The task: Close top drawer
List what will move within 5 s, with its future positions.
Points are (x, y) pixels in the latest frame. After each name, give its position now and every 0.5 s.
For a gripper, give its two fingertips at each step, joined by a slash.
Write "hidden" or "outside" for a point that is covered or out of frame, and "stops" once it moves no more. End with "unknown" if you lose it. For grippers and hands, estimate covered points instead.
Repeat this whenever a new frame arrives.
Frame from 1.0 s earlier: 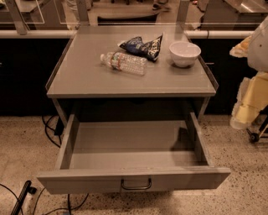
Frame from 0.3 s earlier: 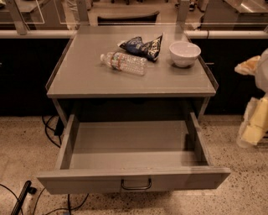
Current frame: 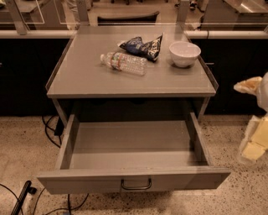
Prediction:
gray drawer with black handle: (134, 150) (134, 150) (134, 150) (134, 150) (134, 150) (134, 150) (134, 149) (134, 148) (134, 146) (133, 143) (133, 134)
robot gripper with yellow fingers: (234, 87)/(243, 162) (226, 145)/(230, 188) (216, 175)/(217, 180) (210, 177)/(211, 182) (190, 179)/(191, 184) (185, 178)/(187, 183) (181, 177)/(182, 181) (178, 176)/(179, 180) (179, 176)/(180, 180) (178, 170)/(178, 181) (180, 156)/(177, 186)

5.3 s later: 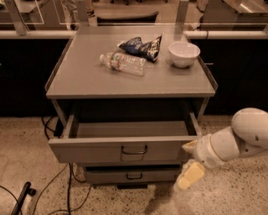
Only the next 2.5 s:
gray drawer with black handle: (133, 128) (132, 122) (132, 116) (133, 115) (133, 115) (133, 111)
robot gripper with yellow fingers: (182, 147)/(176, 189) (166, 136)/(163, 158) (154, 128)/(154, 132) (155, 127)/(154, 133) (155, 126)/(153, 140) (159, 120)/(155, 149)

